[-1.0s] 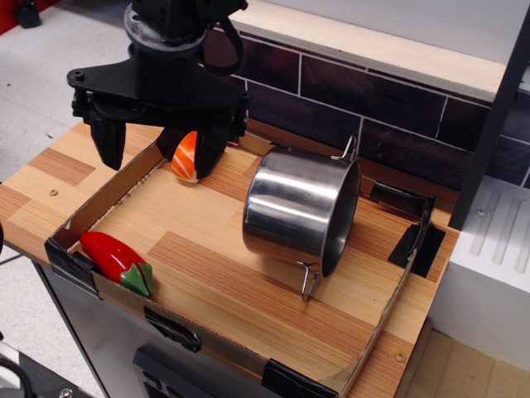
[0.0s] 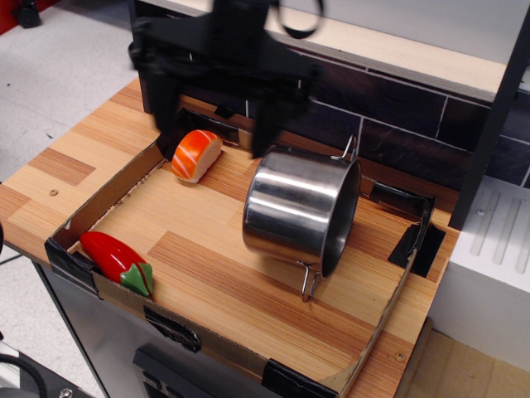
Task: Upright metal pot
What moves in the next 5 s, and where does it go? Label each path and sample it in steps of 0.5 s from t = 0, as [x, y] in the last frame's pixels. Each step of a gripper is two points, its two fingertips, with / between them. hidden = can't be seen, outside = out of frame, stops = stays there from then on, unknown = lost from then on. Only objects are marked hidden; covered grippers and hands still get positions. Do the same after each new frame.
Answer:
stainless steel pot: [301, 212] [301, 212] [301, 212] [301, 212] [301, 212] [289, 224] [262, 197] [273, 203] [337, 225] [316, 226] [294, 228]
black robot gripper: [165, 133]/[258, 156] [260, 139]/[345, 166] [316, 135]/[389, 167] [325, 136]/[388, 177] [324, 148]/[380, 192] [316, 170]/[360, 202] [325, 179]/[341, 190] [328, 162]/[343, 168] [353, 153]/[367, 156] [331, 153]/[345, 157] [310, 154]/[323, 158]

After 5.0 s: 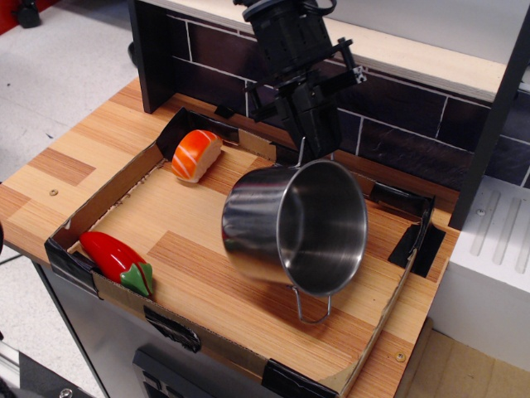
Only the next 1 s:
stainless steel pot: [294, 228] [285, 248] [271, 273]
black robot gripper: [310, 154]/[323, 158] [275, 170]/[299, 176] [238, 183]/[276, 195]

